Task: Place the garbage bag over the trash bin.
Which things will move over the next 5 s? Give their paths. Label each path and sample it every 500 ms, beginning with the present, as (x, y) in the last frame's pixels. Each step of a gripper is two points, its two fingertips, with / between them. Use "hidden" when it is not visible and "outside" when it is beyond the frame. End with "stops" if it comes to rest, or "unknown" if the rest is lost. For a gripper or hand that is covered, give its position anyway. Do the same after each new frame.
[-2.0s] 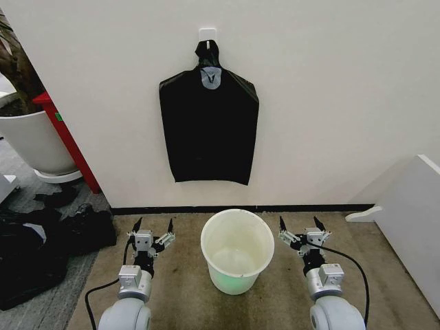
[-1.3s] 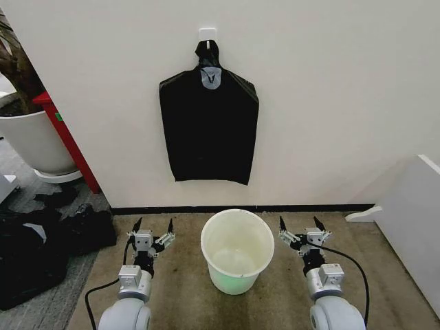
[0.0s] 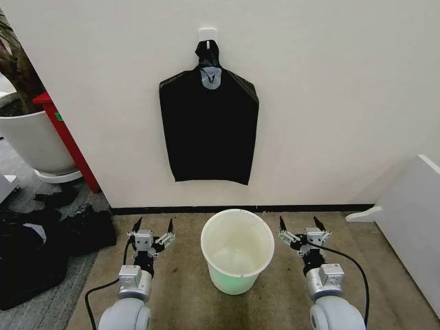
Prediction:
robot's left gripper: (141, 220)/(170, 220) (141, 220)/(170, 220) (141, 220)/(170, 220) (141, 220)/(170, 220) (141, 220)/(170, 220) (141, 220)/(170, 220) (141, 220)/(170, 220) (141, 220)/(170, 220) (141, 220)/(170, 220) (141, 220)/(170, 220) (103, 217)/(136, 215)
robot's right gripper: (311, 216)/(283, 217) (311, 216)/(283, 217) (311, 216)/(283, 217) (311, 216)/(283, 217) (311, 216)/(283, 217) (311, 216)/(283, 217) (311, 216)/(283, 217) (311, 216)/(283, 217) (311, 216)/(283, 217) (311, 216)/(283, 217) (330, 210)/(295, 209)

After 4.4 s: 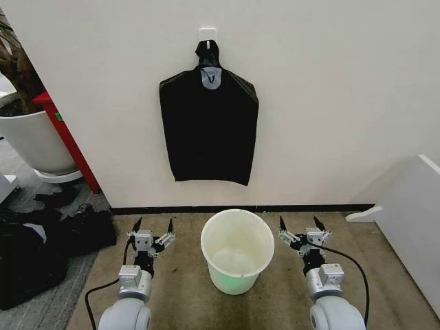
robot's left gripper: (141, 220)/(170, 220) (110, 218)/(142, 216) (68, 206)/(109, 203) (60, 212)/(102, 209) (59, 224)/(101, 220) (48, 224)/(92, 219) (47, 224)/(91, 219) (48, 223)/(92, 219) (49, 224)/(93, 219) (45, 225)/(90, 220) (45, 225)/(90, 220)
robot's right gripper: (311, 216)/(283, 217) (326, 212)/(292, 211) (343, 206)/(307, 202) (325, 197)/(295, 193) (307, 189)/(280, 185) (282, 183)/(259, 180) (277, 175)/(257, 169) (243, 123)/(236, 102) (210, 99)/(203, 72) (220, 98)/(214, 73) (218, 90)/(212, 63)

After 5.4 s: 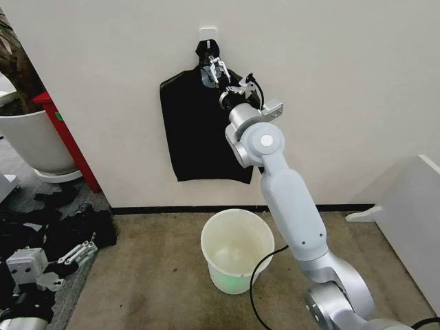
robot's right gripper: (215, 83)/(208, 54) (210, 77)/(205, 53) (206, 66)/(206, 56) (207, 71)/(207, 71) (209, 111)/(209, 111) (215, 108)/(214, 106) (214, 91)/(210, 72) (218, 88)/(211, 59) (215, 83)/(208, 58) (211, 75)/(209, 66) (211, 80)/(211, 79)

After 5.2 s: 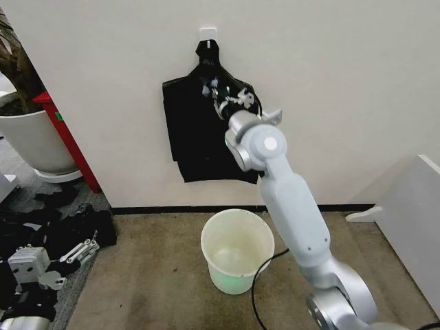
black garbage bag: (213, 126) (215, 129) (214, 131) (213, 132) (212, 132) (211, 133) (210, 131) (210, 134) (207, 140) stops
robot's left gripper: (47, 223)/(92, 219) (47, 222)/(92, 219) (50, 219)/(95, 216) (50, 219)/(95, 216) (50, 219)/(95, 216) (51, 219)/(96, 216) (51, 218)/(96, 215) (59, 204)/(102, 204) (60, 203)/(102, 203) (62, 206)/(104, 205) (62, 206)/(104, 206)
robot's right gripper: (212, 93)/(212, 93) (216, 120)/(216, 119) (214, 143)/(214, 143) (215, 167)/(215, 167) (217, 187)/(217, 187) (221, 168)/(221, 168) (209, 160)/(209, 160) (209, 193)/(209, 193) (213, 201)/(213, 201) (212, 209)/(212, 209) (214, 208)/(214, 208)

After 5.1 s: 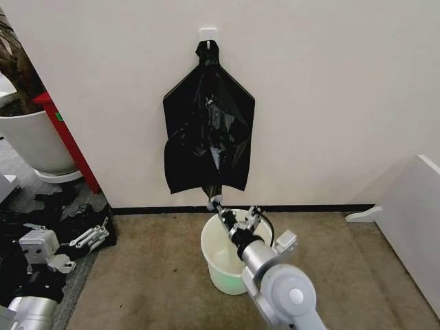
robot's left gripper: (62, 206)/(104, 206) (66, 202)/(108, 204) (94, 171)/(131, 178) (120, 137)/(154, 148) (124, 128)/(157, 140) (122, 121)/(154, 130) (131, 113)/(163, 120) (153, 100)/(183, 108) (183, 85)/(213, 96) (212, 68)/(242, 86) (232, 56)/(260, 81)
robot's right gripper: (214, 201)/(214, 201) (224, 182)/(223, 182) (210, 188)/(210, 188) (205, 184)/(205, 184) (212, 182)/(211, 182) (215, 184)/(215, 184) (215, 185)/(215, 185) stops

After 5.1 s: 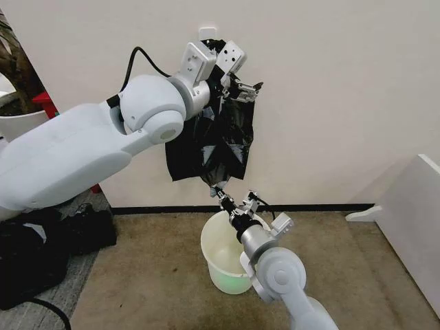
robot's left gripper: (232, 56)/(260, 81) (213, 70)/(241, 95) (185, 100)/(212, 123) (200, 122)/(220, 147) (207, 126)/(225, 151) (200, 125)/(220, 148) (210, 123)/(230, 145) (206, 125)/(226, 146) (203, 127)/(223, 147) (206, 132)/(217, 142) (208, 134)/(208, 134)
robot's right gripper: (216, 188)/(216, 188) (217, 188)/(217, 188) (216, 191)/(216, 191) (220, 190)/(220, 190) (223, 190)/(223, 190) (222, 191)/(222, 190) (224, 188)/(224, 188) (228, 187)/(228, 187) (229, 187)/(229, 187) (229, 187)/(229, 187) (235, 184)/(235, 184)

